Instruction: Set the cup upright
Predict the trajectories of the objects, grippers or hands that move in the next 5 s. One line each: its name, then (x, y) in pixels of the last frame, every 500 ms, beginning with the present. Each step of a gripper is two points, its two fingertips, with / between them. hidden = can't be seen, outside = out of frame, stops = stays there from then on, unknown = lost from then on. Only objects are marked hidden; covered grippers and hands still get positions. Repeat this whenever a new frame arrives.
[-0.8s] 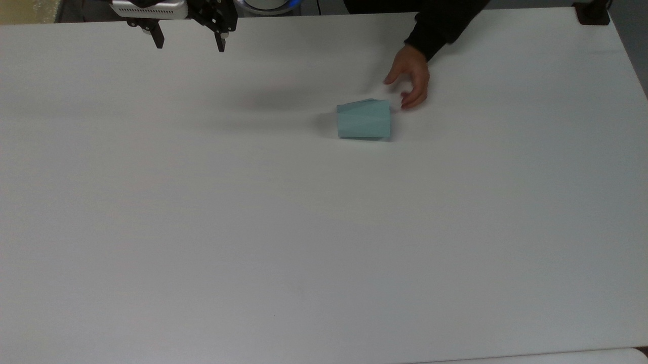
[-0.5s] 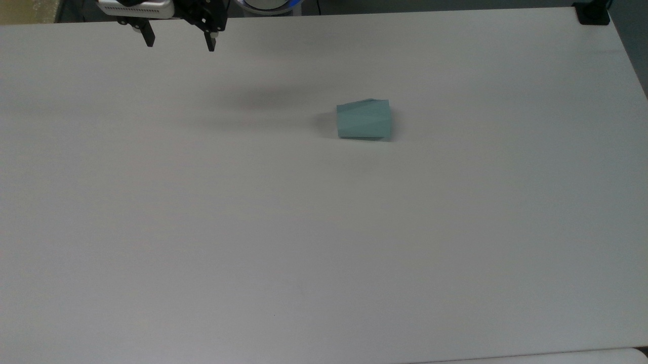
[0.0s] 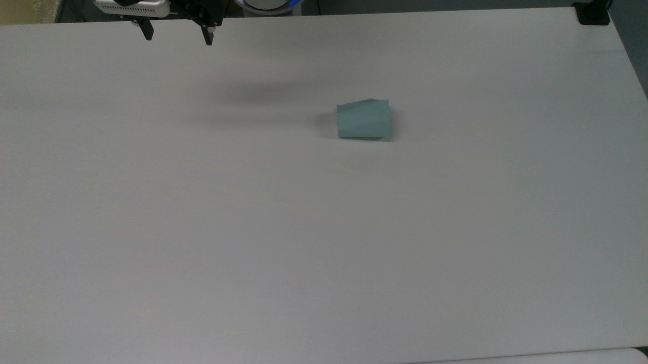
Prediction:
black robot gripper: (149, 39)/(209, 44) (242, 37)/(303, 44) (318, 66)/(370, 83) (371, 81)/(413, 105) (386, 82)/(419, 107) (386, 91)/(415, 115) (374, 98)/(399, 122) (363, 105)/(385, 125) (359, 110)/(373, 122) (357, 113)/(363, 120) (349, 107)/(355, 113)

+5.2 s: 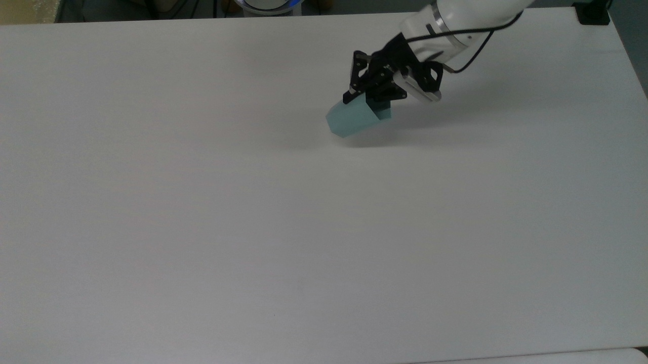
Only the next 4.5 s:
teal hexagonal cup: (357, 114) (318, 114) (268, 107) (248, 120) (248, 127) stops
black robot gripper: (345, 101)/(351, 106) (298, 106)/(304, 109) (246, 105)/(252, 108) (226, 120)/(232, 122) (227, 127)/(233, 129) (217, 126)/(243, 131) (203, 120)/(251, 130) (188, 99)/(245, 113) (152, 62)/(213, 73) (129, 25)/(191, 31)

